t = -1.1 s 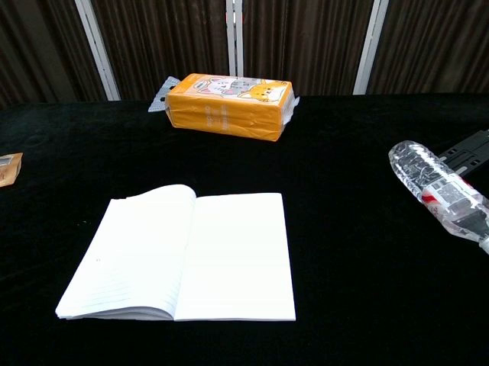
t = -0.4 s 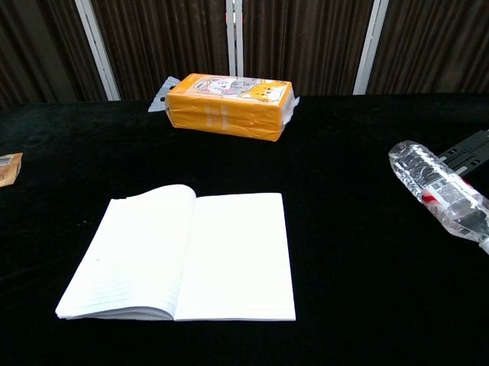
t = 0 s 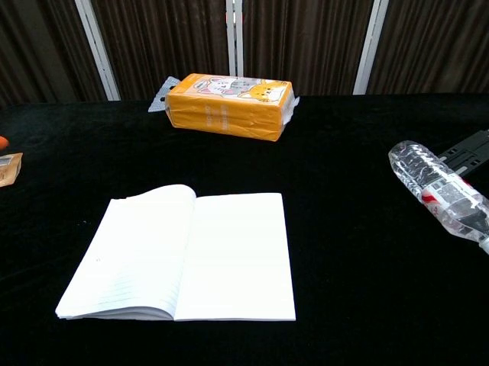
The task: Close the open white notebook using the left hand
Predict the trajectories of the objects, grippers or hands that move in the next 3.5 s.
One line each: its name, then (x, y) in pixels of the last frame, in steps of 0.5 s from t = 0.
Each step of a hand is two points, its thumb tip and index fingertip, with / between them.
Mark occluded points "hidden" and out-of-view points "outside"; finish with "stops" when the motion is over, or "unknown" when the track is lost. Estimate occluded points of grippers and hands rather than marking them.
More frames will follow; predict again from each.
white notebook: (184, 254) (184, 254) (184, 254) (183, 252) (179, 237) (185, 221) (214, 248) (214, 248)
left robot hand: (0, 255)/(8, 143) (45, 315)/(100, 201) (78, 323)/(131, 220) (88, 315)/(139, 220) (96, 266)/(137, 190) (115, 220)/(148, 134) (141, 212)/(176, 126) (32, 228)/(67, 117)

